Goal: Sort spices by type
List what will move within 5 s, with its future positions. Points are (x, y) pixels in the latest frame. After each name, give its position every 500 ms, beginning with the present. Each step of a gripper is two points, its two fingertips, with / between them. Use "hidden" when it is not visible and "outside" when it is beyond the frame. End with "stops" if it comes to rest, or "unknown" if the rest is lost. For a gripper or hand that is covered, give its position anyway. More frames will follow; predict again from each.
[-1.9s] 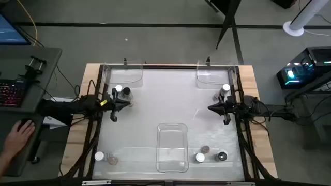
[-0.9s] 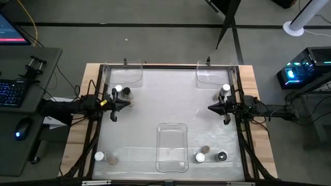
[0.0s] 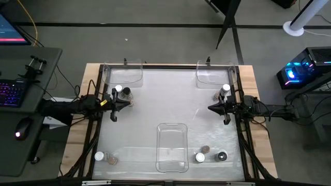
robot's right gripper: (208, 108)/(208, 108) (208, 108)/(208, 108) (210, 98)/(210, 98) (212, 91)/(212, 91) (216, 89)/(224, 87) (222, 89)/(231, 89) (222, 90)/(231, 87) (221, 88)/(229, 85) (219, 91)/(227, 88) stops

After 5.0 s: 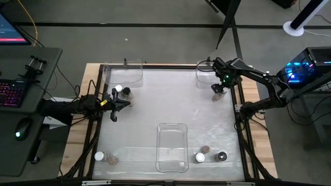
white-capped spice jar: (223, 91) (223, 91) (223, 91) (211, 89) (195, 95) (183, 131) hidden hidden hidden (182, 132) (182, 132)
robot's right gripper: (219, 92)/(227, 88) (219, 94)/(226, 90) (220, 93)/(226, 91) (224, 88)/(230, 85) (190, 100)/(192, 97) (183, 135)/(183, 128) (182, 137)/(182, 130) (182, 137)/(181, 128) (181, 135)/(180, 127) (174, 134)/(174, 133) (174, 135)/(174, 135)

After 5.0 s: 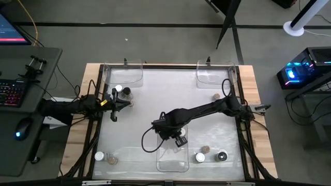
white-capped spice jar: (199, 158) (199, 158) (199, 158) (199, 158) hidden hidden hidden hidden hidden hidden (174, 132)
robot's right gripper: (174, 135)/(174, 135) (170, 130)/(170, 130) (176, 121)/(177, 119) (198, 155)/(201, 144) (199, 163)/(201, 151) (197, 163)/(199, 151) (197, 163)/(198, 151) (199, 157)/(200, 149) (172, 136)/(172, 128) stops

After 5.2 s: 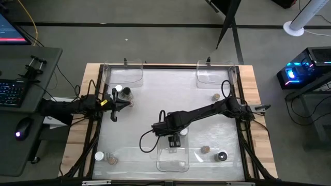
robot's left gripper: (130, 103)/(130, 103) (130, 103)/(130, 103) (130, 103)/(130, 103) (130, 103)/(130, 103) (130, 103)/(130, 103) (130, 103)/(130, 103) (130, 103)/(130, 103) (130, 103)/(130, 103) (130, 103)/(130, 103) (123, 93)/(123, 93) (127, 116)/(124, 119)
robot's right gripper: (172, 137)/(172, 128) (172, 135)/(172, 125) (161, 135)/(161, 133) (162, 133)/(162, 133) (164, 129)/(164, 129) (166, 128)/(166, 128) (167, 130)/(167, 130) (154, 131)/(154, 131) (153, 131)/(153, 131) (184, 116)/(184, 116) (198, 112)/(198, 112)

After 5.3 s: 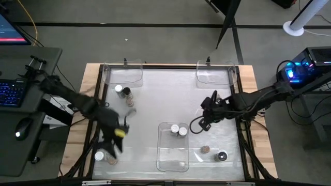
white-capped spice jar: (102, 156) (102, 156) (102, 156) (102, 156) (102, 156) (102, 156) (102, 156) hidden hidden hidden (128, 136)
robot's left gripper: (120, 154)/(115, 160) (109, 152)/(108, 160) (98, 151)/(97, 160) (99, 153)/(99, 162) (99, 153)/(98, 161) (99, 152)/(99, 161) (100, 150)/(100, 163) (102, 153)/(103, 166) (104, 153)/(104, 166) (100, 157)/(100, 164) (135, 129)/(135, 136)
robot's right gripper: (203, 116)/(203, 116) (202, 118)/(202, 118) (201, 118)/(201, 118) (200, 117)/(200, 117) (199, 117)/(199, 117) (199, 117)/(199, 117) (199, 116)/(199, 116) (199, 116)/(199, 116) (199, 116)/(199, 116) (199, 116)/(199, 116) (196, 113)/(196, 113)

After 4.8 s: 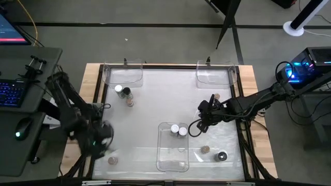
white-capped spice jar: (105, 142) (162, 127) (167, 132) (168, 129) stops
robot's left gripper: (111, 140)/(111, 146) (163, 122)/(162, 129) (166, 128)/(165, 134) (167, 123)/(166, 129) (168, 118)/(166, 129) (168, 114)/(167, 125) (156, 118)/(157, 126) (148, 120)/(148, 120) (147, 118)/(147, 118) (140, 104)/(140, 104) (113, 83)/(119, 87)
robot's right gripper: (198, 115)/(198, 115) (195, 111)/(195, 111) (194, 111)/(194, 111) (193, 111)/(193, 111) (193, 111)/(193, 111) (192, 111)/(192, 111) (184, 141)/(184, 141) (183, 142)/(183, 142) (182, 133)/(182, 133) (176, 133)/(176, 133) (179, 123)/(179, 123)

